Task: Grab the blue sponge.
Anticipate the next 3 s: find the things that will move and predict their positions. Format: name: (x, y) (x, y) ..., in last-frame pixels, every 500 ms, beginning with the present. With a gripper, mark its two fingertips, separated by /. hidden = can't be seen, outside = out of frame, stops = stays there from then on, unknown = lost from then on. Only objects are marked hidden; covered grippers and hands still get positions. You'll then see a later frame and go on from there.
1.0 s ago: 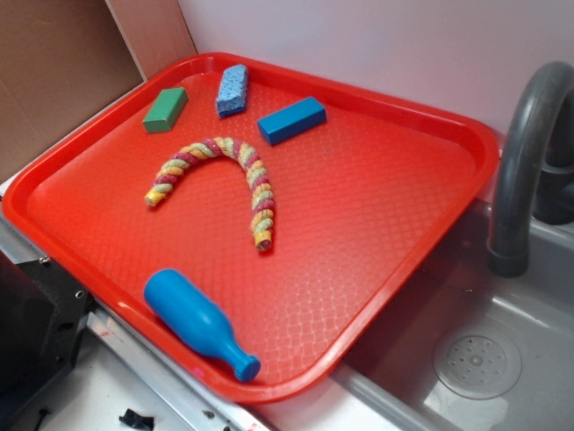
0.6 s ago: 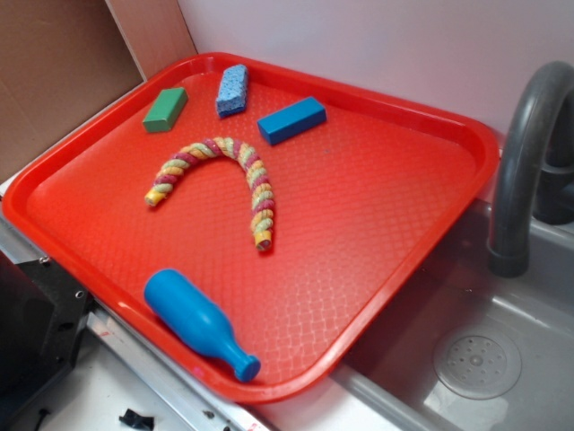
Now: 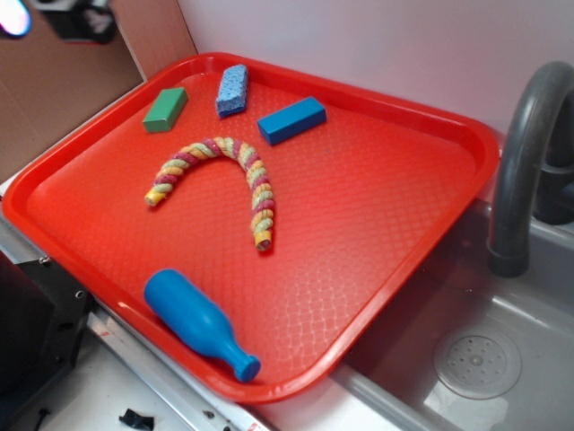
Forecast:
blue sponge: (232, 91) (232, 91) (232, 91) (232, 91) (232, 91) (220, 78) (207, 64)
robot's right gripper: (28, 28)/(96, 32) (110, 44)/(180, 36) (161, 61)/(225, 51) (199, 77)/(256, 71) (214, 93)/(268, 89) (230, 94)/(266, 90) (211, 91)/(249, 91)

